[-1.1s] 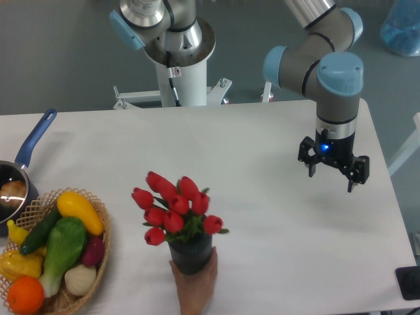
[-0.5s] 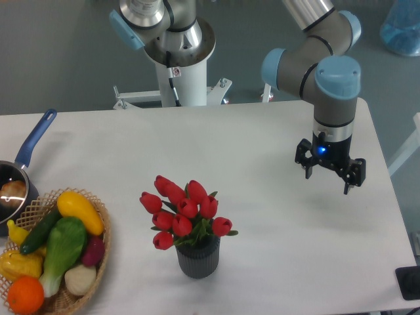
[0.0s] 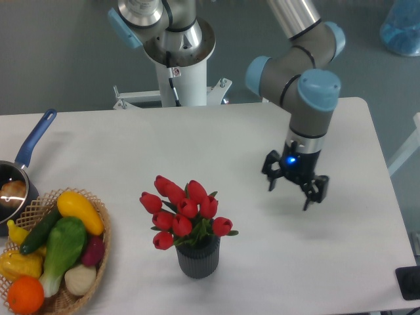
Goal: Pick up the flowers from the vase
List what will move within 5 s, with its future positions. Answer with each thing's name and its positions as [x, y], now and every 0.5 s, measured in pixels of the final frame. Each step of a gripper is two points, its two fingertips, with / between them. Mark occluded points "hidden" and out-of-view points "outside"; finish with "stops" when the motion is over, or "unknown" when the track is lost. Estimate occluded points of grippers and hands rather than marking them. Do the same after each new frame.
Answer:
red tulip bouquet: [188, 218] [188, 218] [188, 218] [188, 218] [188, 218] [188, 218] [186, 221] [186, 220] [182, 198] [181, 171] [186, 141]
gripper: [305, 205]/[273, 188] [276, 211]/[243, 192] [242, 214]/[208, 190] [225, 231]/[193, 204] [216, 235]/[184, 205] [212, 242]/[182, 212] [197, 234]/[191, 227] [196, 228]/[196, 228] [192, 205]/[192, 205] [183, 183]/[183, 183] [192, 149]/[192, 149]

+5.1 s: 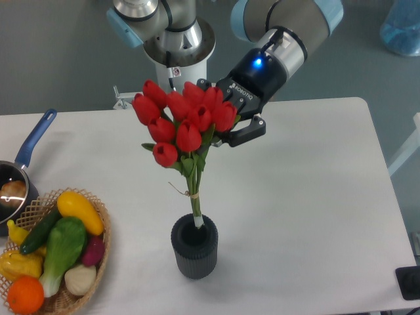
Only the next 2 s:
red tulip bouquet: [187, 138] [231, 136] [283, 144] [325, 173] [325, 198]
gripper: [193, 146]/[193, 146] [217, 132]/[217, 132] [299, 158]/[299, 158] [334, 172]/[334, 172] [335, 190]/[335, 190]

